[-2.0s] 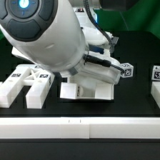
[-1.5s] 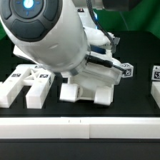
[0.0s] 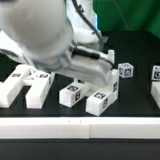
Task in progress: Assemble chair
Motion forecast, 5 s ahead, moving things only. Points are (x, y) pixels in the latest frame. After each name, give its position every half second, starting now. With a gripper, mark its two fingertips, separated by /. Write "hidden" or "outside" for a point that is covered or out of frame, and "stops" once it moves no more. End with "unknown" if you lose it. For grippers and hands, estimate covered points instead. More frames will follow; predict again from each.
gripper: (52, 72)/(80, 79) (53, 76)/(82, 82) (38, 71)/(68, 73) (30, 73)/(60, 76) (21, 76)/(51, 78) (23, 79)/(53, 80) (33, 83)/(63, 85) (25, 82)/(56, 83) (21, 81)/(51, 82) (19, 80)/(49, 80) (20, 87)/(49, 87)

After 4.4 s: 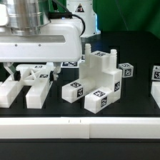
white chair backrest: (28, 84) (28, 84) (28, 84) (28, 84) (26, 84) (26, 79) (26, 72) (28, 58) (33, 49) (53, 41) (74, 36)
gripper: (19, 80)/(49, 80) (19, 85)/(49, 85) (20, 93)/(49, 93) (21, 96)/(50, 97) (25, 97)/(47, 97) (30, 97)/(43, 97) (30, 81)/(43, 81) (32, 63)/(46, 63) (32, 61)/(44, 61) (48, 45)/(57, 47) (58, 44)/(68, 46)

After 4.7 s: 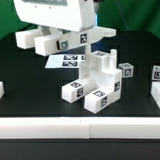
white chair backrest: (65, 37) (81, 36) (95, 35) (100, 37) (106, 39) (108, 40) (108, 40) (108, 41) (108, 41) (108, 41) (107, 41)
gripper: (52, 46)/(61, 48) (75, 40)/(85, 42) (82, 44)/(93, 46) (90, 47)/(102, 50) (97, 49)/(108, 51) (97, 50)/(109, 52) (99, 50)/(110, 53) (99, 50)/(110, 53) (100, 50)/(111, 53) (98, 51)/(110, 53) (98, 51)/(109, 53)

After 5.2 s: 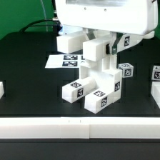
white chair seat with legs: (94, 80) (94, 80) (94, 80) (94, 80) (94, 80) (93, 80) (92, 79) (91, 79) stops
white chair backrest: (106, 40) (104, 40) (108, 40) (107, 41) (107, 42) (105, 46) (103, 52) (101, 57) (101, 58) stops
gripper: (96, 50)/(108, 53) (96, 50)/(108, 53) (101, 50)/(114, 52) (101, 50)/(113, 52) (99, 51)/(112, 54) (98, 54)/(110, 57) (96, 61)/(108, 64) (95, 68)/(106, 71) (94, 69)/(106, 72) (92, 68)/(108, 73) (88, 67)/(113, 74)

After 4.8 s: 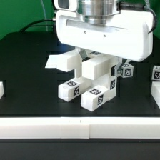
gripper: (88, 67)/(113, 74) (88, 67)/(114, 74) (87, 62)/(113, 68) (95, 37)/(124, 40) (97, 37)/(125, 40) (129, 34)/(157, 37) (138, 32)/outside (151, 33)/outside (158, 37)/outside (154, 49)/outside (153, 51)/outside

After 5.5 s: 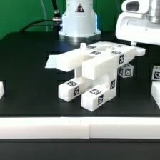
white chair seat with legs: (90, 79) (82, 83) (74, 86) (67, 89) (65, 89) stops
white chair backrest: (100, 58) (93, 61) (86, 63) (80, 66) (78, 66) stops
white cube nut: (158, 73) (158, 73) (158, 73) (158, 73) (158, 73) (158, 73) (157, 73) (157, 73) (156, 72) (151, 56) (145, 49)
gripper: (141, 57)/outside (132, 59)/(157, 62) (125, 60)/(151, 63) (133, 60)/(159, 63) (143, 61)/outside (151, 64)/outside (147, 71)/outside (150, 73)/outside (152, 73)/outside (146, 57)/(157, 58) (139, 50)/(151, 51)

